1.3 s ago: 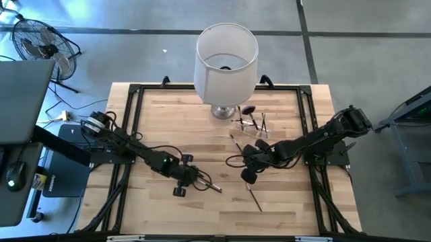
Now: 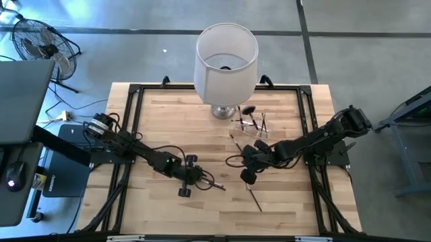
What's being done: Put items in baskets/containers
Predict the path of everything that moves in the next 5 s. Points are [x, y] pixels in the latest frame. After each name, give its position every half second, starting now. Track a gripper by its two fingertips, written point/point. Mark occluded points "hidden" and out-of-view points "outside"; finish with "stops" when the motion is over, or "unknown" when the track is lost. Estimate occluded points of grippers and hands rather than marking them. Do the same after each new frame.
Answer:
slim black makeup brush with pale tip: [211, 184] [211, 184] [212, 184] [212, 184] [212, 183] [213, 183] [215, 181] [217, 178] [226, 167] [233, 154] [228, 155]
robot's left gripper: [199, 180]/[199, 181] [197, 181]/[197, 181] [197, 181]/[197, 181] [197, 181]/[197, 181] [199, 182]/[199, 182] [200, 182]/[200, 182] [200, 182]/[200, 183] [192, 171]/[191, 178] [189, 153]/[190, 160] [204, 150]/[204, 157] [225, 153]/[224, 161]
robot's right gripper: [242, 163]/[242, 163] [243, 171]/[243, 171] [248, 186]/[248, 186] [235, 193]/[236, 191] [230, 191]/[231, 186] [227, 188]/[227, 186] [228, 188]/[228, 188] [228, 188]/[228, 187] [239, 177]/[239, 176] [240, 164]/[240, 163] [234, 163]/[233, 163]

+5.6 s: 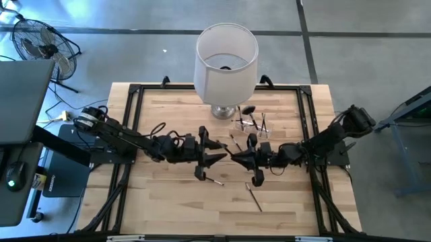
slim black makeup brush with pale tip: [225, 148] [224, 141] [224, 141] [226, 141] [230, 148] [238, 149] [252, 144] [257, 128] [255, 123] [253, 123] [250, 124]
robot's left gripper: [227, 145]/[227, 154] [229, 136]/[229, 144] [231, 136]/[230, 143] [234, 140]/[233, 141] [237, 146]/[237, 147] [243, 150]/[243, 151] [259, 143]/[259, 144] [262, 122]/[262, 123] [259, 115]/[260, 115] [258, 113]/[259, 115] [261, 117]/[262, 119]
robot's right gripper: [232, 158]/[232, 157] [229, 150]/[229, 149] [230, 149]/[230, 148] [229, 150]/[229, 147] [244, 151]/[245, 142] [268, 151]/[268, 145] [269, 159]/[269, 153] [273, 162]/[272, 156] stops

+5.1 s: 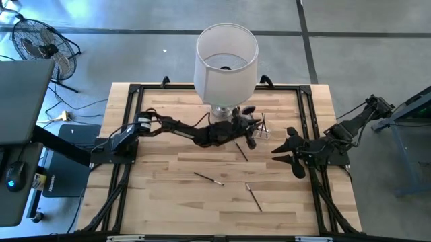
black makeup brush with silver ferrule: [209, 179] [209, 179] [209, 179] [209, 179] [209, 179] [209, 179] [209, 179] [209, 179] [208, 179] [204, 176] [195, 172]
robot's left gripper: [262, 119]/[263, 121] [262, 145]/[264, 147] [241, 171]/[241, 171] [210, 178]/[210, 178] [193, 173]/[193, 173] [192, 177]/[192, 177] [192, 178]/[192, 178] [193, 175]/[193, 175] [199, 166]/[199, 166] [205, 168]/[205, 173] [205, 166]/[205, 173]
robot's right gripper: [272, 158]/[272, 153] [271, 155]/[271, 149] [270, 153]/[271, 150] [253, 169]/[253, 169] [256, 188]/[256, 188] [257, 197]/[258, 196] [254, 201]/[257, 198] [251, 197]/[252, 196] [245, 187]/[245, 186] [232, 175]/[232, 175] [225, 172]/[225, 172]

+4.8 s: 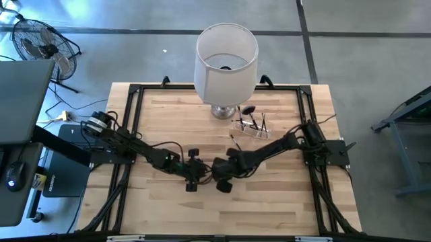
black makeup brush with silver ferrule: [199, 174] [188, 169] stops
robot's right gripper: [224, 170]/[224, 170] [225, 173]/[225, 173] [224, 175]/[224, 175] [223, 171]/[224, 170] [225, 171]/[227, 165] [227, 172]/[229, 166] [227, 172]/[229, 166] [232, 175]/[234, 169] [238, 181]/[238, 181] [239, 183]/[239, 183] [239, 186]/[239, 186]

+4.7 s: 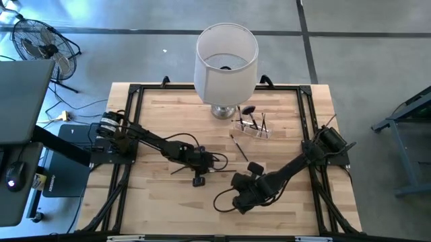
thin dark makeup brush: [221, 171] [225, 168] [228, 165] [228, 165] [228, 164] [228, 163] [228, 163] [229, 163] [232, 164] hidden [254, 158]
robot's left gripper: [208, 173]/[208, 173] [213, 171]/[213, 171] [217, 169]/[217, 169] [219, 168]/[219, 168] [220, 168]/[220, 168] [222, 168]/[222, 168] [223, 167]/[223, 167] [224, 166]/[225, 167] [212, 151]/[214, 155] [204, 157]/[205, 161] [204, 157]/[205, 162]
robot's right gripper: [239, 182]/[239, 182] [243, 184]/[243, 184] [245, 172]/[245, 171] [233, 169]/[232, 162] [230, 165]/[229, 159] [234, 162]/[233, 157] [235, 163]/[234, 162] [235, 164]/[235, 163] [237, 171]/[238, 171] [244, 187]/[244, 187] [250, 165]/[251, 164]

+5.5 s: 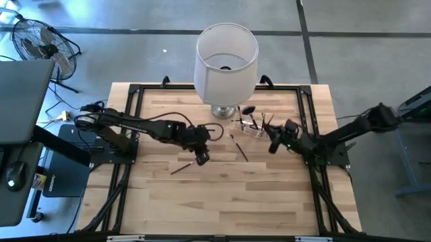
robot's left gripper: [207, 147]/[209, 151] [209, 139]/[211, 143] [210, 138]/[212, 141] [210, 136]/[213, 139] [210, 137]/[213, 140] [205, 143]/[207, 146] [189, 154]/[191, 158] [185, 159]/[186, 164] [173, 171]/[175, 175] stops
robot's right gripper: [263, 125]/[263, 125] [264, 119]/[264, 118] [263, 119]/[265, 116] [262, 115]/[265, 112] [254, 113]/[255, 111] [254, 144]/[254, 144] [238, 162]/[238, 162] [229, 166]/[229, 166] [216, 173]/[216, 173] [211, 168]/[211, 167] [213, 163]/[215, 159]

